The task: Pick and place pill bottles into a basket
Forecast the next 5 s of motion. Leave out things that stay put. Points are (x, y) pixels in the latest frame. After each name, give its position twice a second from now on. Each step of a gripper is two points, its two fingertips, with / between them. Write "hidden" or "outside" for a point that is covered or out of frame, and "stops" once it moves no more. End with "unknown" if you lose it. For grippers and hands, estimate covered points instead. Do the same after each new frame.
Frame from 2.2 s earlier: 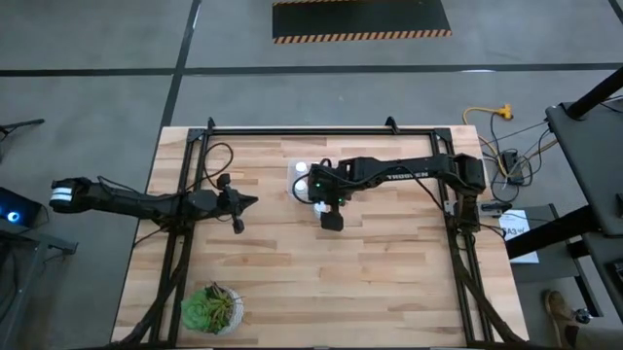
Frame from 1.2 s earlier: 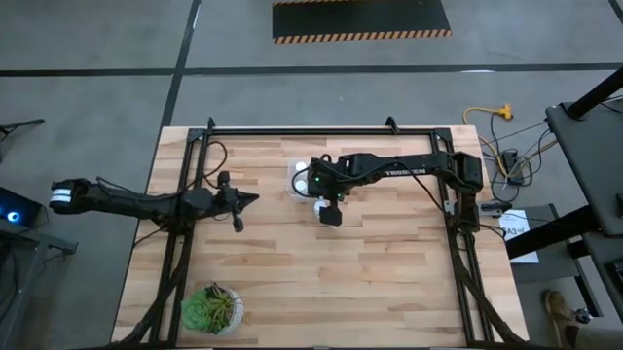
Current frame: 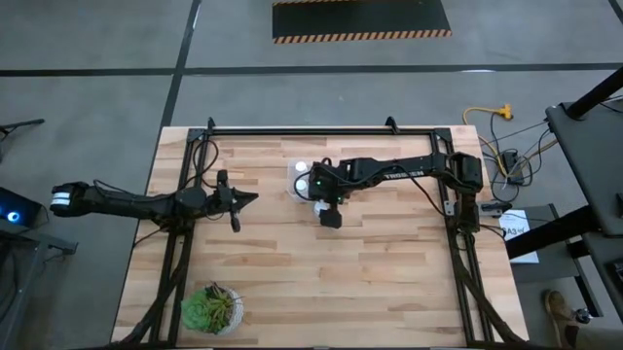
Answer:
white pill bottle: (320, 209) (320, 209) (320, 209) (320, 208) hidden hidden (327, 158) (330, 158) (331, 163) (332, 167) (333, 168)
robot's right gripper: (320, 216)/(321, 199) (319, 216)/(320, 199) (318, 216)/(319, 200) (319, 212)/(319, 205) (318, 216)/(319, 209) (311, 200)/(312, 192) (321, 167)/(323, 160) (326, 161)/(328, 155) (328, 164)/(330, 158) (330, 167)/(332, 161) (331, 167)/(333, 162)

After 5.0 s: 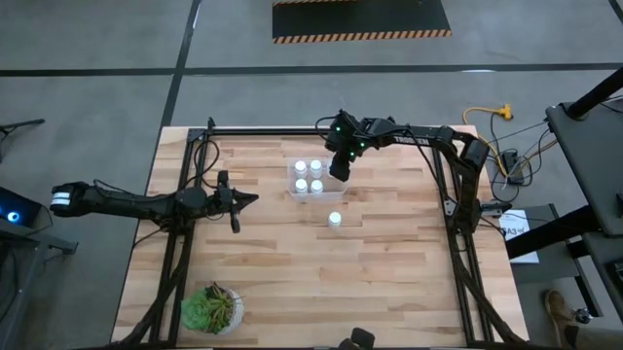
robot's right gripper: (331, 167)/(333, 162) (331, 169)/(334, 160) (330, 166)/(333, 157) (331, 180)/(333, 170) (328, 216)/(327, 205) (328, 216)/(328, 204) (332, 220)/(332, 204) (338, 221)/(337, 205) (336, 222)/(336, 207) (336, 227)/(335, 211) (334, 226)/(334, 212)

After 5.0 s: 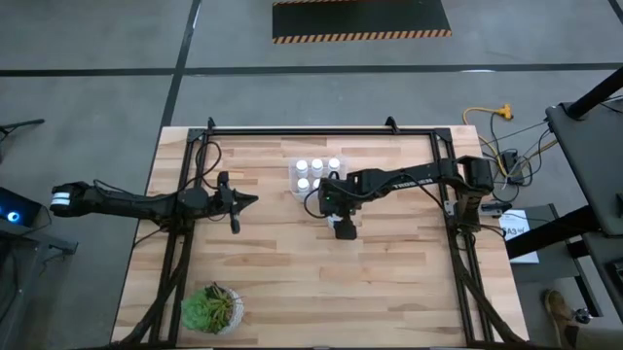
white pill bottle: (335, 221) (335, 220) hidden hidden (336, 174) (336, 179) (336, 180) (335, 176) (335, 167) (336, 162) (335, 167)
robot's right gripper: (334, 226)/(334, 212) (333, 222)/(333, 214) (329, 209)/(328, 201) (330, 178)/(331, 170) (333, 174)/(334, 166) (334, 182)/(335, 175) (334, 183)/(335, 176) (334, 180)/(335, 173) (335, 171)/(336, 164) (337, 152)/(339, 145) (333, 153)/(335, 146)

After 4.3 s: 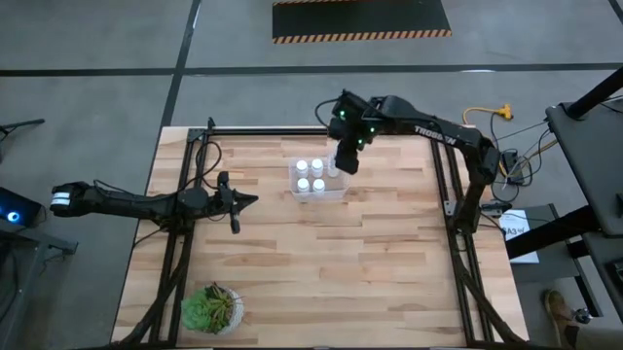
white pill bottle: (336, 159) (336, 165) (335, 170) (335, 176) (335, 181) stops
robot's right gripper: (336, 159)/(338, 152) (338, 154)/(340, 147) (334, 161)/(336, 154) (333, 176)/(334, 169) (332, 182)/(333, 175) (331, 184)/(332, 177) (332, 186)/(333, 179) (333, 189)/(335, 178) (328, 184)/(330, 172) (320, 172)/(320, 160) (337, 176)/(337, 163)

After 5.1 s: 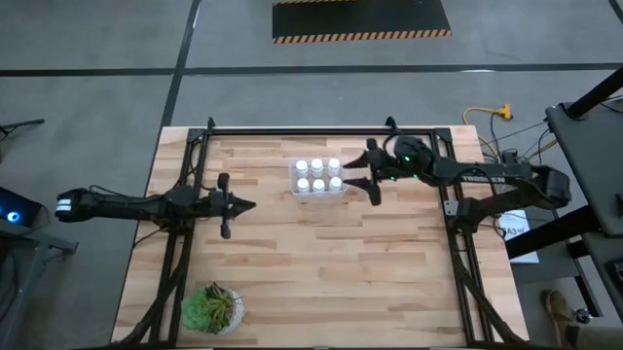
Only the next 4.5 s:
robot's left gripper: (256, 203)/(256, 203) (252, 199)/(252, 199) (249, 193)/(249, 193) stops
robot's right gripper: (342, 180)/(342, 168) (361, 186)/(362, 178) (371, 188)/(371, 188) (373, 186)/(373, 186) (376, 187)/(376, 187) (382, 185)/(382, 185) (388, 184)/(388, 184) stops

